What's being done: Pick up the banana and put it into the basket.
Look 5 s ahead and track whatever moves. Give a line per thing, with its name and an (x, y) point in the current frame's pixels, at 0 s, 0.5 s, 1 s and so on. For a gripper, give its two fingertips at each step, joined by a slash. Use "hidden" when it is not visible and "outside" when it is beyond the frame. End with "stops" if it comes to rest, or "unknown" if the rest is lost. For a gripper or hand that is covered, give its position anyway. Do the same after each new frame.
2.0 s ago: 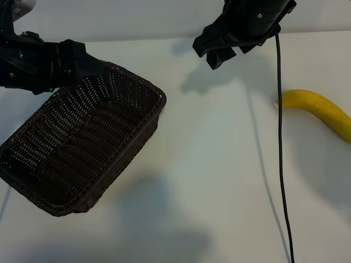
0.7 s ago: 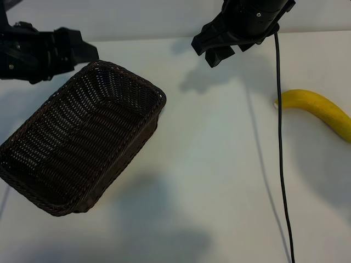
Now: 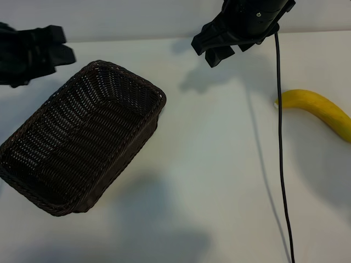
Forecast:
robot's left gripper: (53, 66)/(72, 57) (31, 120)/(53, 108) (9, 143)/(28, 123) outside/(6, 158) outside/(9, 180) outside/(8, 169) (8, 190)/(26, 168) (19, 191)/(36, 170) (25, 193)/(41, 173) (32, 186)/(37, 180) (32, 186)/(37, 179)

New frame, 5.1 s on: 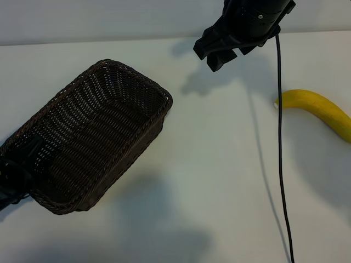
dark brown wicker basket: (86, 136) (89, 137) (93, 138) (95, 117) (100, 95) (137, 93) (136, 102) (136, 104) (137, 108) (137, 113) (138, 118)
robot's left gripper: (32, 185)/(37, 179) (38, 183)/(42, 177) (36, 180)/(41, 174) (29, 149)/(35, 143) (29, 122)/(35, 118) (62, 102)/(68, 98) (64, 102)/(69, 100) (66, 102)/(72, 100) (70, 105)/(75, 103) (75, 114)/(80, 112) (74, 109)/(79, 108)

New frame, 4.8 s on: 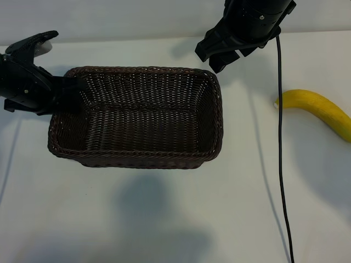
robot's left gripper: (74, 111)/(80, 109) (77, 116)/(82, 114) (78, 117)/(83, 115) (72, 120)/(92, 113) (64, 116)/(87, 108) (36, 107)/(62, 101) (26, 92)/(54, 87) (20, 73)/(48, 68) stops
robot's right gripper: (217, 67)/(241, 53) (217, 67)/(241, 53) (217, 67)/(241, 53) (217, 67)/(241, 53) (217, 67)/(241, 53) (217, 67)/(241, 53) (217, 67)/(241, 53) (215, 68)/(238, 55) (245, 52)/(269, 35) (280, 38)/(304, 24) (307, 40)/(328, 24)

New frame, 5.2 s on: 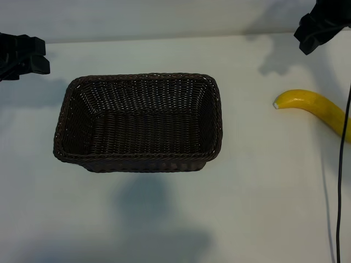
yellow banana: (318, 111) (318, 111) (318, 111) (318, 111) (318, 111) (318, 111) (317, 110) (317, 106) (324, 89) (320, 76) (297, 82)
robot's right gripper: (307, 49)/(328, 35) (322, 85)/(341, 76) (314, 96)/(329, 86) (314, 94)/(329, 83) (312, 106)/(326, 95) (310, 113)/(324, 103) (309, 114)/(320, 107) (309, 113)/(320, 106) (317, 93)/(330, 85) (326, 72)/(341, 64) (299, 77)/(312, 67)

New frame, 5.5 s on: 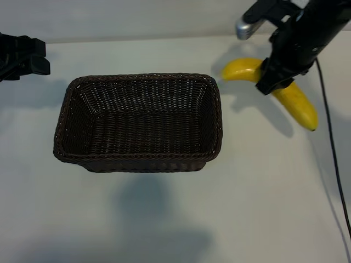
yellow banana: (275, 87) (249, 96) (226, 96) (189, 110) (169, 111) (160, 109) (148, 122) (142, 133) (142, 138) stops
robot's left gripper: (20, 72)/(47, 68) (21, 72)/(49, 68) (22, 71)/(50, 67) (24, 72)/(52, 67) (25, 73)/(52, 69) (28, 73)/(55, 68) stops
robot's right gripper: (265, 90)/(276, 78) (239, 100)/(250, 87) (219, 95)/(231, 82) (179, 118)/(189, 104) (162, 116)/(171, 101) (155, 116)/(162, 100) (141, 130)/(146, 114) (134, 140)/(138, 124) (136, 144)/(141, 129) (138, 146)/(141, 131) (139, 145)/(143, 130)

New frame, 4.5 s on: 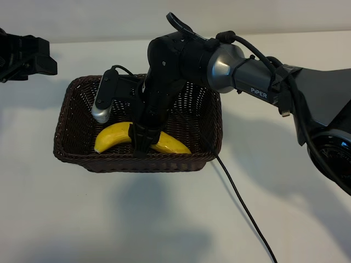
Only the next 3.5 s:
robot's right gripper: (138, 146)/(141, 131) (139, 145)/(143, 130) (142, 151)/(149, 128) (130, 118)/(141, 96) (146, 83)/(164, 65) (155, 57)/(175, 40) (168, 57)/(189, 42) (172, 57)/(192, 41)

